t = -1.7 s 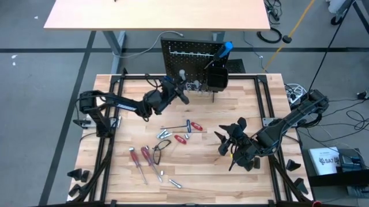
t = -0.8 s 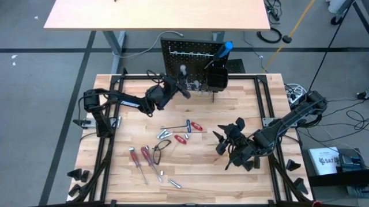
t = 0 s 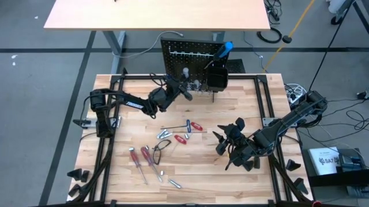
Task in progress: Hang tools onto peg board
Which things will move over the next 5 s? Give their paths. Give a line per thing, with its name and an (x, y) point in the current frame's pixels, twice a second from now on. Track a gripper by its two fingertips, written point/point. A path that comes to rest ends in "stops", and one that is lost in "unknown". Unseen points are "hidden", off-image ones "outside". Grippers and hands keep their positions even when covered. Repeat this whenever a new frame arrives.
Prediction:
gray-handled screwdriver: (186, 77) (188, 78) (189, 79) (189, 83) stops
robot's left gripper: (187, 75)/(190, 77) (187, 74)/(190, 76) (189, 77)/(191, 79) (188, 79)/(193, 83) (186, 83)/(193, 88) (183, 94)/(190, 101) (160, 140)/(163, 149) (142, 149)/(143, 158) (147, 156)/(145, 166) (150, 154)/(148, 164) (149, 157)/(148, 166)
robot's right gripper: (213, 131)/(218, 126) (213, 131)/(217, 126) (213, 131)/(217, 126) (213, 131)/(217, 126) (213, 132)/(217, 127) (213, 132)/(217, 127) (212, 135)/(216, 130) (208, 137)/(212, 132) (207, 140)/(211, 134) (207, 140)/(210, 134) (201, 134)/(205, 129)

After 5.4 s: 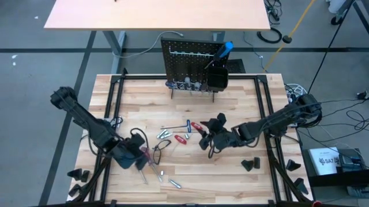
small silver socket: (162, 172) (162, 172) (162, 172) (162, 172) (162, 172) (162, 172) (162, 172) (162, 172) (162, 172) (167, 168) (175, 159)
robot's left gripper: (145, 154)/(150, 160) (142, 158)/(149, 163) (139, 156)/(146, 161) (140, 156)/(146, 161) (141, 154)/(146, 161) (140, 157)/(145, 164) (142, 160)/(149, 165) (143, 161)/(150, 165) (143, 160)/(150, 163) (145, 156)/(152, 160) (145, 153)/(151, 159)

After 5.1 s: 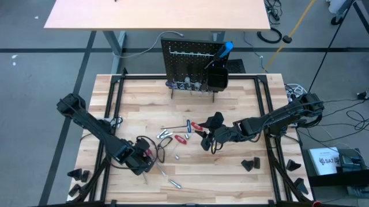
slim red-handled screwdriver: (138, 164) (138, 164) (138, 164) (138, 164) (138, 164) (138, 164) (138, 164) (138, 164) (138, 160) (142, 148) (153, 137)
small silver socket: (177, 157) (183, 151) (189, 145) (192, 141) stops
small silver socket: hidden hidden (156, 140) (154, 141) (152, 143) (149, 145) (149, 145) (149, 145) (149, 145) (149, 145) hidden
robot's left gripper: (144, 154)/(150, 160) (134, 166)/(141, 170) (133, 166)/(141, 169) (136, 163)/(143, 168) (138, 162)/(146, 166) (137, 161)/(145, 163) (137, 161)/(145, 163) (138, 160)/(143, 161) (138, 160)/(142, 161) (138, 153)/(142, 155) (151, 129)/(154, 133)
robot's right gripper: (195, 131)/(198, 125) (195, 131)/(199, 125) (195, 131)/(199, 125) (195, 131)/(199, 125) (195, 131)/(199, 125) (195, 131)/(199, 125) (195, 131)/(199, 125) (195, 131)/(199, 125) (195, 131)/(199, 125) (195, 131)/(199, 125) (186, 150)/(186, 143)

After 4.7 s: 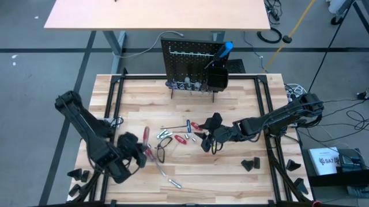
slim red-handled screwdriver: (145, 142) (159, 133) (165, 129) (171, 124) (178, 127) (181, 129) (183, 132) (182, 135) (182, 135) (179, 134) (180, 119)
robot's left gripper: (146, 144)/(149, 147) (160, 134)/(162, 139) (179, 139)/(179, 145) (172, 125)/(172, 130) (181, 129)/(182, 134) (184, 131)/(185, 136) (186, 133)/(187, 139) (186, 131)/(187, 138) (186, 134)/(187, 138) (183, 131)/(184, 135) (173, 119)/(175, 122)
robot's right gripper: (194, 134)/(197, 128) (186, 159)/(184, 151) (190, 156)/(189, 149) (190, 142)/(192, 135) (182, 142)/(183, 135) (178, 142)/(179, 135) (180, 140)/(180, 140) (183, 142)/(183, 142) (182, 144)/(183, 142) (191, 141)/(192, 136) (199, 137)/(201, 129)

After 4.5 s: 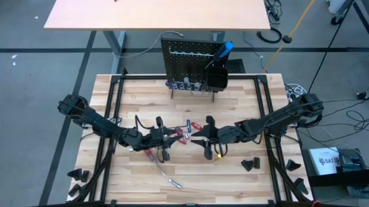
slim red-handled screwdriver: (179, 134) (180, 119) (180, 104) (180, 89) (179, 83) (179, 81) (181, 82) (181, 84) (181, 88) stops
robot's left gripper: (183, 131)/(184, 135) (173, 119)/(175, 122) (178, 91)/(180, 93) (181, 85)/(184, 86) (179, 77)/(182, 78) (179, 75)/(182, 77) (181, 78)/(184, 80) (180, 79)/(183, 80) (179, 79)/(187, 84) (177, 95)/(186, 100) (168, 125)/(175, 136)
robot's right gripper: (191, 141)/(192, 136) (199, 137)/(201, 129) (202, 133)/(205, 126) (204, 129)/(208, 122) (208, 128)/(212, 121) (208, 127)/(212, 121) (208, 127)/(212, 121) (208, 127)/(212, 121) (207, 128)/(212, 121) (207, 128)/(211, 121) (205, 135)/(209, 128)

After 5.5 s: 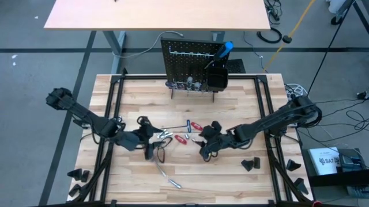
robot's left gripper: (164, 132)/(166, 142) (154, 129)/(158, 137) (165, 124)/(167, 131) (175, 123)/(177, 131) (176, 119)/(178, 128) (175, 120)/(177, 128) (175, 124)/(176, 129) (175, 127)/(175, 127) (175, 124)/(176, 128) (159, 139)/(157, 145) (151, 151)/(147, 157)
robot's right gripper: (195, 142)/(198, 136) (193, 140)/(196, 134) (203, 135)/(206, 128) (219, 129)/(222, 123) (218, 129)/(222, 122) (218, 128)/(222, 122) (216, 128)/(220, 122) stops

